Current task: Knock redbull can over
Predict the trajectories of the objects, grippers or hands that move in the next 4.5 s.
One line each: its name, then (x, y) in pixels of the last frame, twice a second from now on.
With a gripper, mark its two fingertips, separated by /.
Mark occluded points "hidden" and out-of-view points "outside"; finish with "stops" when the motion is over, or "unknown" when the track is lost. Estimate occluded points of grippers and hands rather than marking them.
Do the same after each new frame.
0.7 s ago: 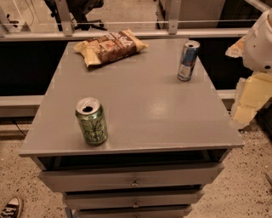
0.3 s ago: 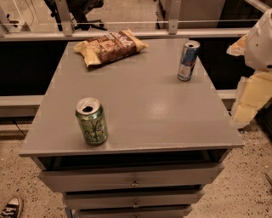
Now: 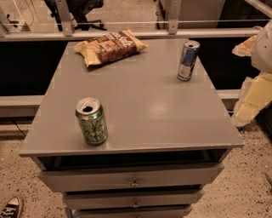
blue and silver Red Bull can: (188, 61) (188, 61) (188, 61) (188, 61) (188, 61) (188, 61) (180, 66) (169, 73) (158, 81) (160, 84)
robot gripper: (237, 123)/(234, 52) (226, 110)/(235, 49) (214, 101)/(231, 48) (201, 94)/(223, 49) (189, 90)/(210, 49) (177, 86)/(198, 50) (166, 83)/(185, 48) (154, 82)/(172, 45) (142, 80)/(159, 42) (158, 81)/(173, 40)

